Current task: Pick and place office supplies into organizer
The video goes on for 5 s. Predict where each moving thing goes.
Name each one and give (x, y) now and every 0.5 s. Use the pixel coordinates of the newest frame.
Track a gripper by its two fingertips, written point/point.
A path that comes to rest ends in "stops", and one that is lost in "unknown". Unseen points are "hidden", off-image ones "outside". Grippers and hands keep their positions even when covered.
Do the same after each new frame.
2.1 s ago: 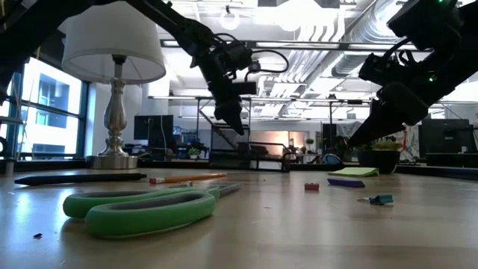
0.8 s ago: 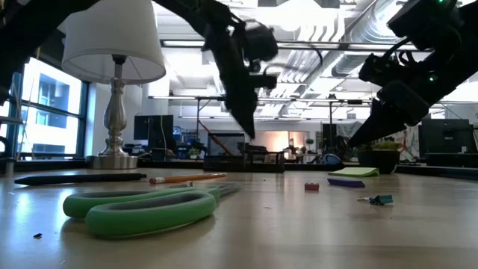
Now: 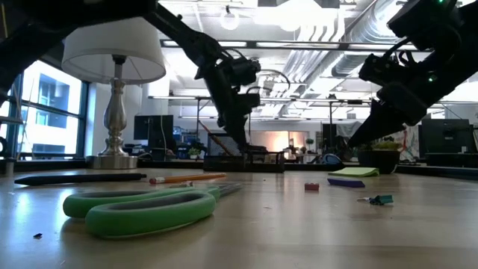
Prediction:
robot's left gripper: (244, 148)/(244, 148) (246, 154)/(246, 154) (247, 153)/(247, 153) (249, 153)/(250, 153) (247, 154)/(248, 155) (253, 133)/(255, 133) (230, 132)/(229, 131) (192, 138)/(192, 138) (184, 154)/(183, 153) (191, 156)/(197, 151) (182, 183)/(185, 184)
robot's right gripper: (349, 145)/(350, 144) (347, 143)/(348, 142) (347, 143)/(348, 142) (347, 143)/(348, 142) (348, 143)/(349, 143) (348, 144)/(349, 143) (361, 154)/(362, 154) (367, 150)/(367, 150) (361, 144)/(362, 144) stops

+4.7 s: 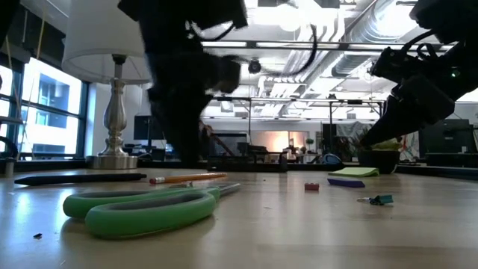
small metal clip: (182, 185) (182, 185) (190, 184) (223, 182) (223, 182) (223, 182) (223, 182) (224, 179) (227, 171) (231, 144) (231, 144)
robot's left gripper: (185, 164)/(190, 164) (183, 187)/(186, 188) (191, 178)/(191, 178) (218, 133)/(218, 133) (230, 149)/(232, 146) (233, 165)/(248, 157) (222, 185)/(233, 187) (223, 186)/(226, 188) (230, 167)/(231, 168) (240, 129)/(241, 131) (226, 138)/(227, 139)

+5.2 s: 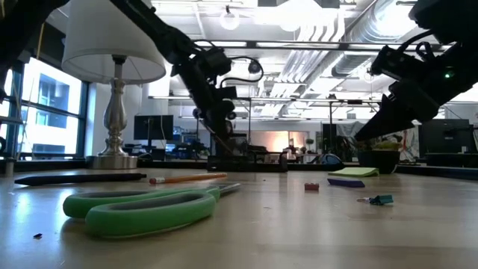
blue eraser: (346, 182) (346, 182) (346, 182) (346, 182) (354, 179) (323, 161) (281, 139) (246, 126) (234, 144) hidden hidden
robot's left gripper: (225, 137)/(226, 138) (225, 138)/(229, 139) (234, 124)/(242, 123) (248, 76)/(252, 74) (217, 21)/(218, 15) (207, 15)/(208, 10) (198, 8)/(200, 3) (194, 5)/outside (187, 4)/outside (186, 6)/(186, 1) (185, 8)/(186, 4)
robot's right gripper: (355, 139)/(357, 138) (347, 137)/(350, 137) (341, 136)/(346, 142) (339, 162)/(345, 163) (339, 186)/(356, 186) (363, 180)/(370, 180) (311, 152)/(311, 152) (247, 124)/(247, 124) (236, 142)/(236, 142) (233, 141)/(234, 140) (254, 145)/(258, 146)

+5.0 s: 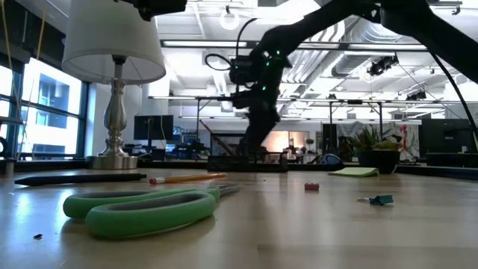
pink binder clip: (311, 187) (311, 187) (311, 187) (311, 187) (311, 187) (311, 187) (312, 187) (315, 187) (321, 187) (329, 187) (332, 188)
robot's right gripper: (254, 145)/(258, 146) (287, 133)/(287, 135) (292, 128)/(287, 129) (320, 180)/(313, 179) (318, 183)/(310, 182) (314, 184)/(306, 182) (311, 184)/(302, 182) (311, 183)/(308, 183) (319, 183)/(317, 183) (333, 182)/(333, 181) (316, 131)/(317, 131)

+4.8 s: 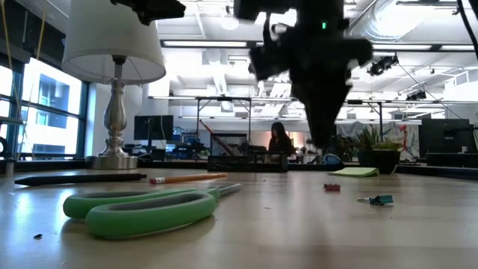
pink binder clip: (332, 188) (332, 188) (332, 188) (334, 187) (334, 187) (329, 187) (322, 185) (316, 183) (311, 181) stops
robot's right gripper: (322, 146)/(321, 146) (315, 132)/(327, 132) (313, 154)/(330, 153) (319, 172)/(336, 170) (333, 199)/(349, 197) (336, 189)/(336, 189) (314, 161)/(314, 161) (304, 146)/(304, 146) (310, 158)/(309, 156) (316, 177)/(315, 176) (317, 179)/(312, 176)

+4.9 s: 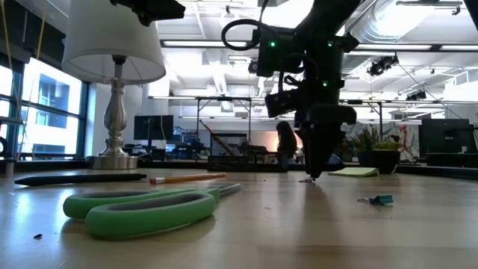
pink binder clip: (308, 180) (308, 180) (302, 176) (288, 167) (274, 157) (253, 134) (238, 124) (240, 138) hidden hidden hidden
robot's right gripper: (316, 178)/(311, 175) (312, 179)/(307, 177) (314, 179)/(310, 177) (318, 191)/(315, 189) (292, 171)/(291, 170) (236, 121)/(236, 120) (235, 125)/(236, 125) (237, 139)/(238, 139) (250, 136)/(253, 139) (336, 156)/(337, 160) (317, 150)/(326, 155)

